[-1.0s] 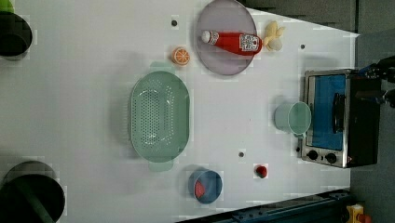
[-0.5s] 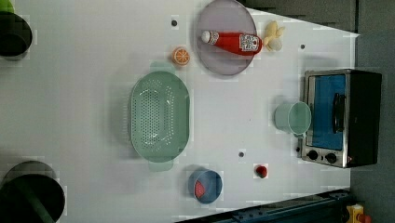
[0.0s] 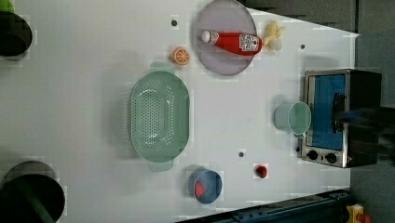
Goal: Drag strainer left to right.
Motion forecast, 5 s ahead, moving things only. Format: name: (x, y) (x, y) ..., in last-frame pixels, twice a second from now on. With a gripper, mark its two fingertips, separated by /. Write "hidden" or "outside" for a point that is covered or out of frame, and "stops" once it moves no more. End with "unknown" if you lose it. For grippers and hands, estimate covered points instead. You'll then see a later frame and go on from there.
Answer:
green oval strainer: (159, 116) (159, 116) (159, 116) (160, 117) (168, 118) (177, 116) (191, 118) (223, 118) (247, 113) (261, 115) (265, 116)
black robot gripper: (336, 116)/(348, 148) (190, 129)/(213, 158) (161, 115)/(174, 149) (149, 110)/(157, 141) (171, 109)/(176, 137) (186, 106)/(189, 134) (199, 108)/(202, 137) (223, 110)/(226, 136) (247, 105)/(248, 130) (260, 106)/(262, 131) (265, 107)/(270, 131)

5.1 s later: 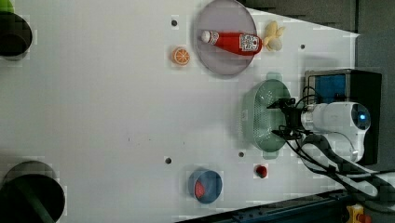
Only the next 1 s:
black robot gripper: (267, 107)/(272, 131) (293, 97)/(303, 125) (327, 105)/(338, 136)

